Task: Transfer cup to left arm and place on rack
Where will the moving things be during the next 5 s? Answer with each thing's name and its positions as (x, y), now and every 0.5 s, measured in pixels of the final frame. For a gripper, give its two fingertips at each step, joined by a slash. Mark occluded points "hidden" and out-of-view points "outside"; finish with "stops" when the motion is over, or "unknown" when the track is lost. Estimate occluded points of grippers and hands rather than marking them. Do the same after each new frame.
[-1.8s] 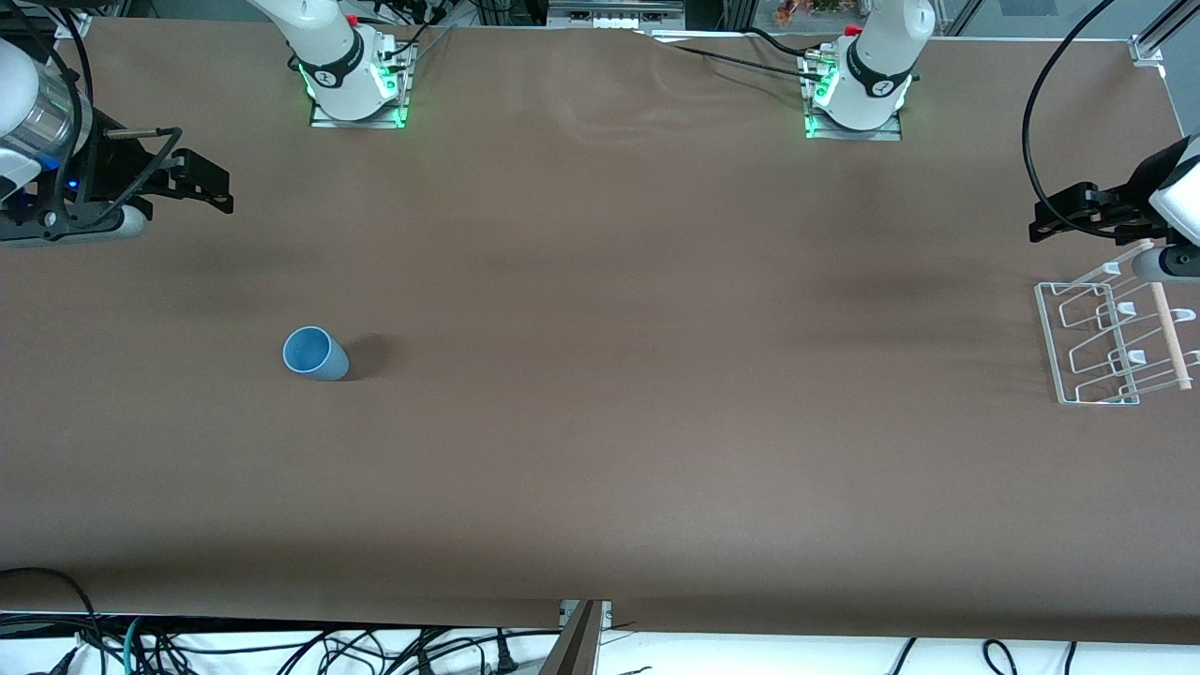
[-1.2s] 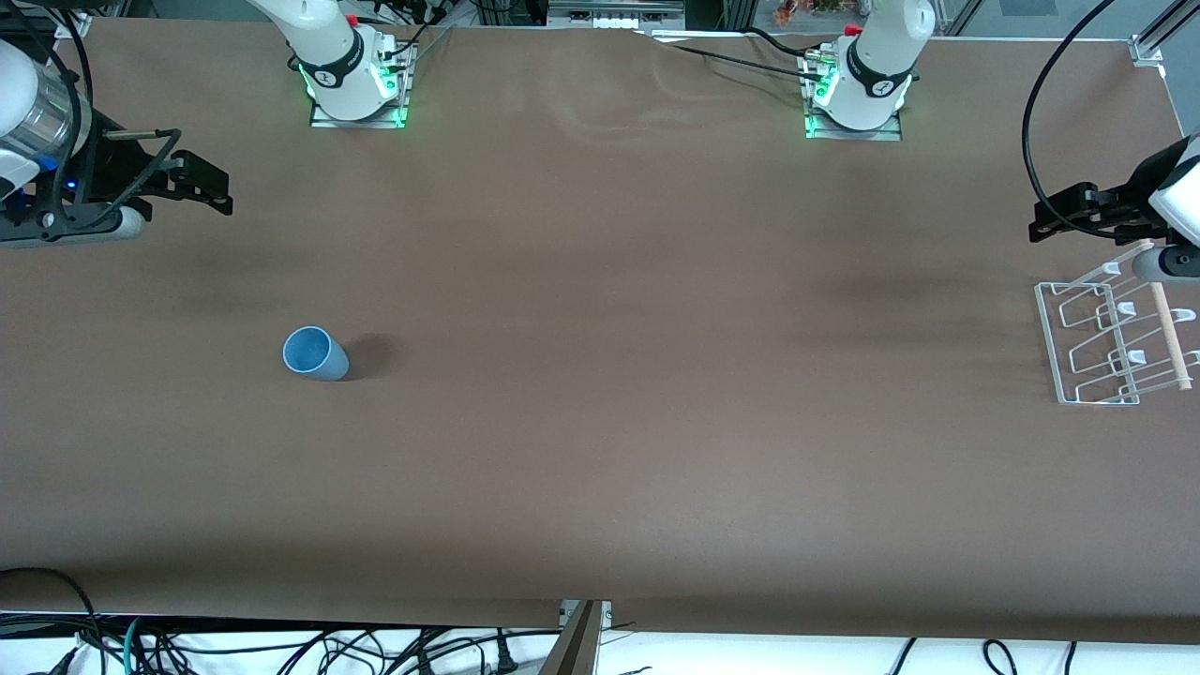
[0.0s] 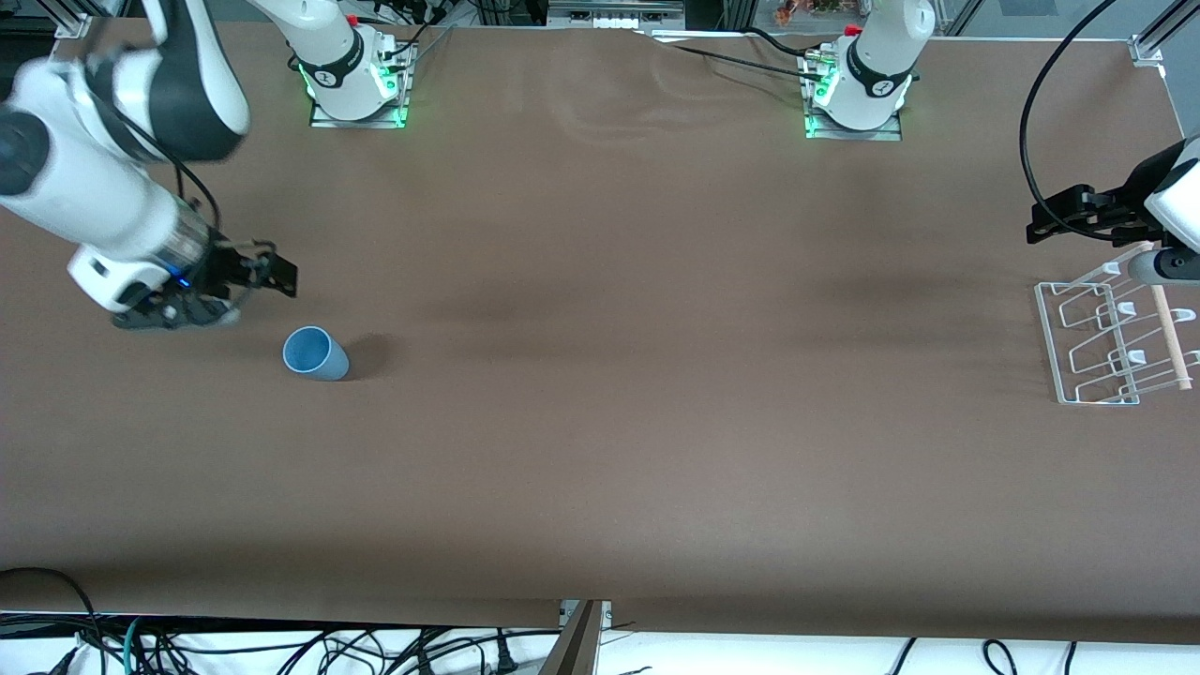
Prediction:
blue plastic cup: (315, 352) (315, 352) (315, 352) (315, 352) (381, 325) (452, 296) (569, 292) (701, 305) (732, 319) (740, 320) (737, 328)
robot's left gripper: (1028, 237)/(1106, 241) (1026, 238)/(1103, 242) (1024, 239)/(1101, 243) (1015, 238)/(1090, 244) (1021, 237)/(1095, 252) (993, 227)/(1051, 268) (936, 223)/(965, 287) (859, 229)/(873, 300) (820, 265)/(838, 335) (771, 298)/(791, 367) (759, 305)/(777, 373)
robot's right gripper: (231, 297)/(292, 293) (231, 341)/(285, 334) (240, 349)/(292, 342) (266, 355)/(292, 351) (292, 349)/(295, 349) (365, 303)/(368, 303) (555, 258)/(557, 260) (686, 276)/(687, 280) (718, 286)/(718, 290) (730, 287)/(729, 291) (726, 295)/(726, 299)

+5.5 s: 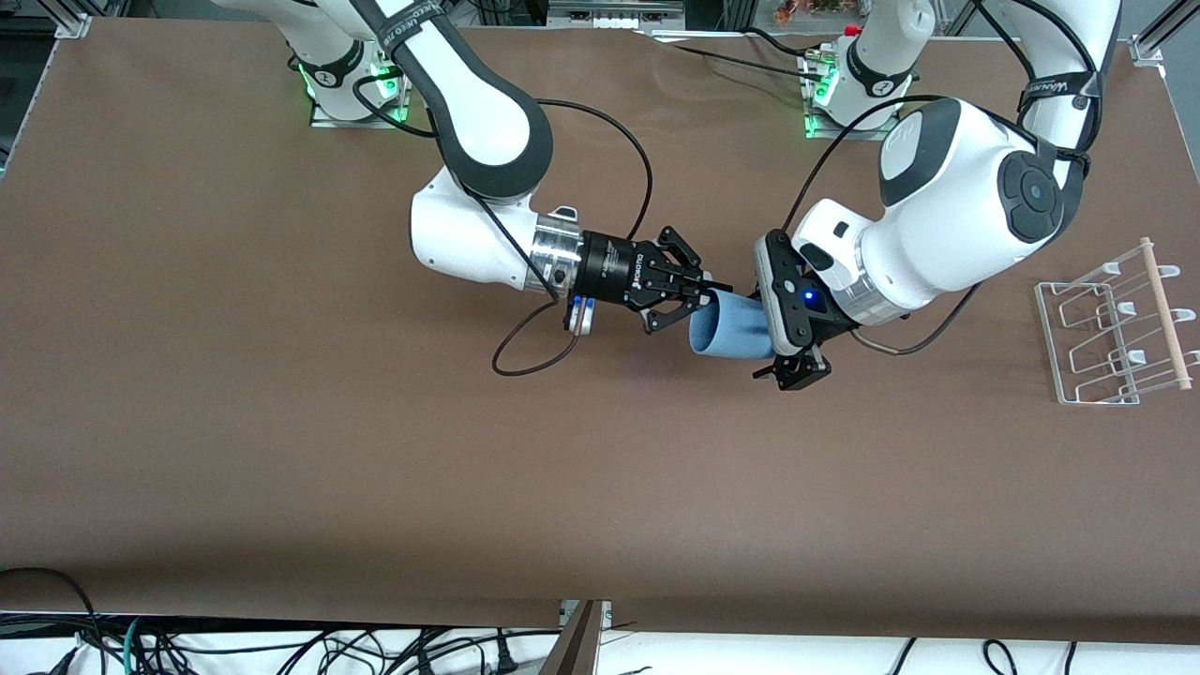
blue plastic cup: (741, 328) (741, 328) hidden hidden hidden hidden hidden hidden (1166, 317) (1164, 318) (1148, 320)
robot's left gripper: (745, 308)/(758, 373) (745, 319)/(753, 365) (775, 314)/(783, 361) (1001, 326)/(1018, 372) (1192, 298)/outside outside outside outside outside stops
robot's right gripper: (730, 294)/(729, 298) (731, 292)/(730, 301) (709, 284)/(699, 346) (629, 265)/(625, 339) (495, 255)/(499, 316) (343, 227)/(373, 251) (211, 202)/(271, 204) (155, 212)/(227, 207) (157, 226)/(230, 219) (161, 240)/(235, 233) (157, 247)/(232, 239)

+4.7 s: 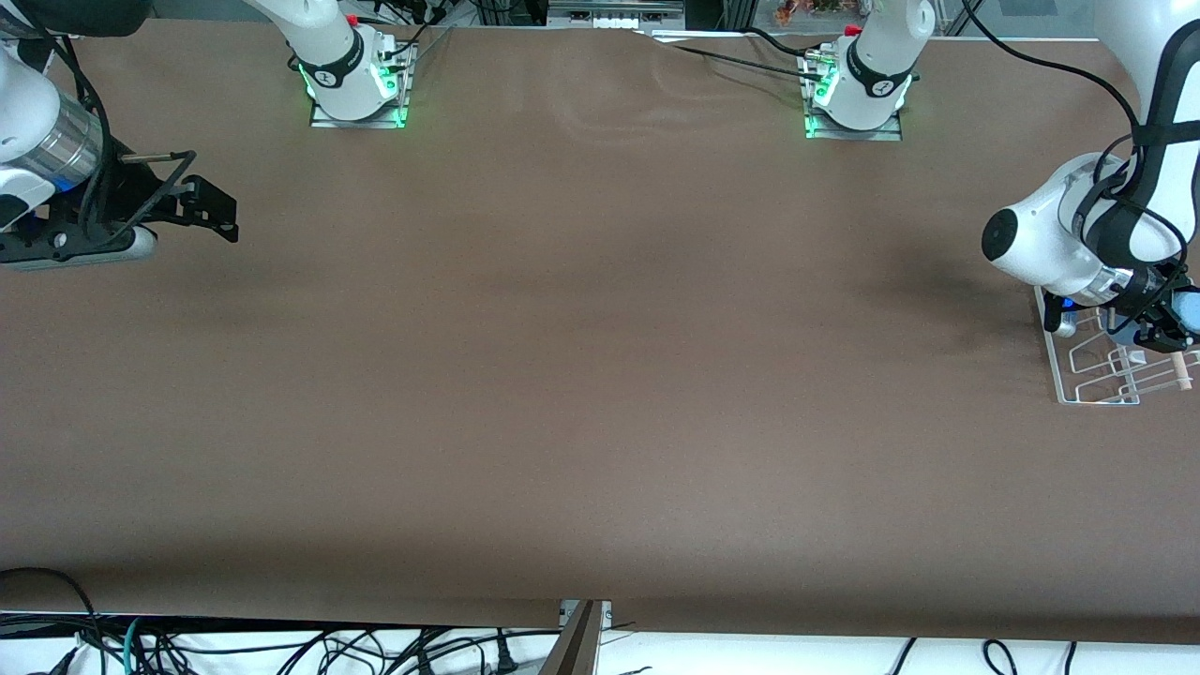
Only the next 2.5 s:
blue plastic cup: (1163, 319) (1141, 320) (1120, 321) (1098, 322) stops
robot's left gripper: outside outside (1179, 271)/outside (1111, 253)/(1194, 279) (1052, 230)/(1131, 243) (1034, 229)/(1111, 238)

